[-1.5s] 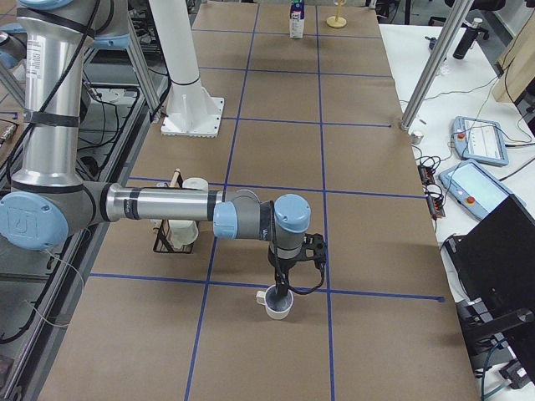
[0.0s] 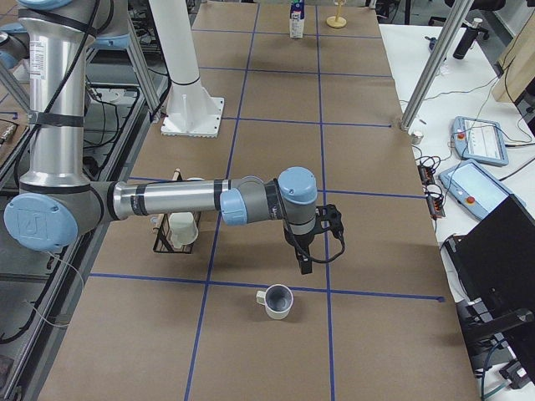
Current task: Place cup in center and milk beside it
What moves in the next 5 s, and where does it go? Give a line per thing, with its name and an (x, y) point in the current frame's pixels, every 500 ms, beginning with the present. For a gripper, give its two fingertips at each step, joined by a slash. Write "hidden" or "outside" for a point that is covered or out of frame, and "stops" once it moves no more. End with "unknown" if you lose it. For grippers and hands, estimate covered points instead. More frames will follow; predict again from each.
white mug with dark interior: (278, 302) (278, 302) (278, 302) (278, 303) (280, 303) (281, 304) (303, 265) (320, 216) (323, 157) (310, 141) (297, 124)
left gripper: (306, 273)/(305, 267) (301, 281)/(300, 274) (296, 289)/(295, 282) (291, 294)/(290, 288) (287, 297)/(286, 292) (283, 300)/(282, 295) (304, 262)/(303, 257) (322, 212)/(321, 208) (328, 153)/(326, 150) (313, 135)/(312, 132) (298, 117)/(298, 114)

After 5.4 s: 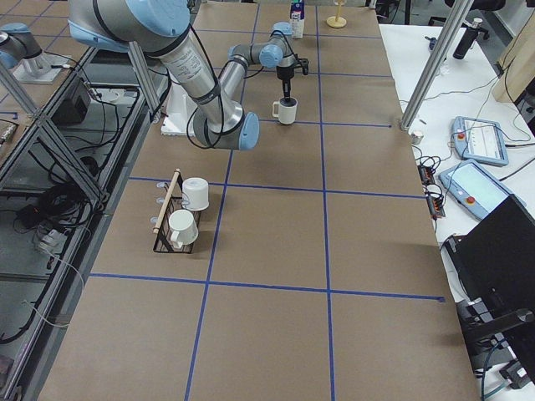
left gripper: (287, 102)/(287, 99) (286, 103)/(286, 99) (304, 97)/(304, 94) (325, 104)/(325, 101) (345, 158)/(348, 154) (353, 207)/(358, 202) (331, 243)/(334, 238) (309, 279)/(310, 273) (291, 307)/(291, 300) stops

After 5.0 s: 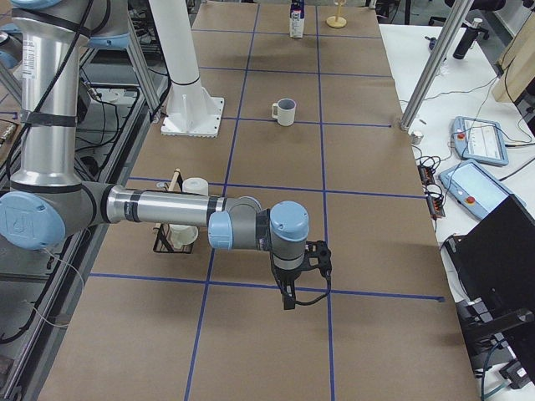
blue and white milk carton: (297, 19) (297, 19) (300, 19) (307, 21) (312, 27) (304, 54) (296, 78) (292, 86) (289, 90) stops
right gripper: (297, 5)/(297, 1) (298, 5)/(298, 1) (301, 6)/(301, 1) (308, 7)/(308, 3) (312, 12)/(312, 7) (304, 39)/(304, 35) (297, 62)/(297, 58) (293, 70)/(293, 66) (291, 73)/(291, 69) (291, 70)/(291, 66) (295, 61)/(295, 56)

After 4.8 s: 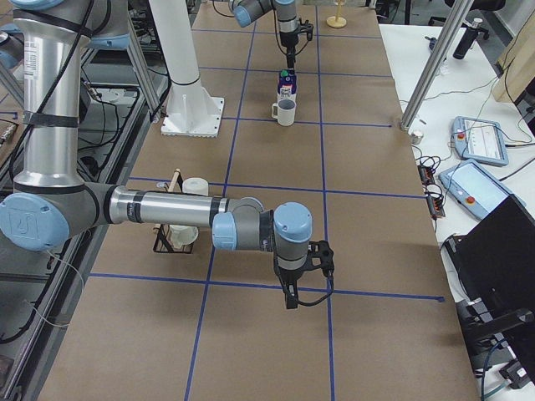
right gripper: (291, 68)/(291, 63) (304, 43)/(304, 39) outside outside outside outside outside outside outside outside outside

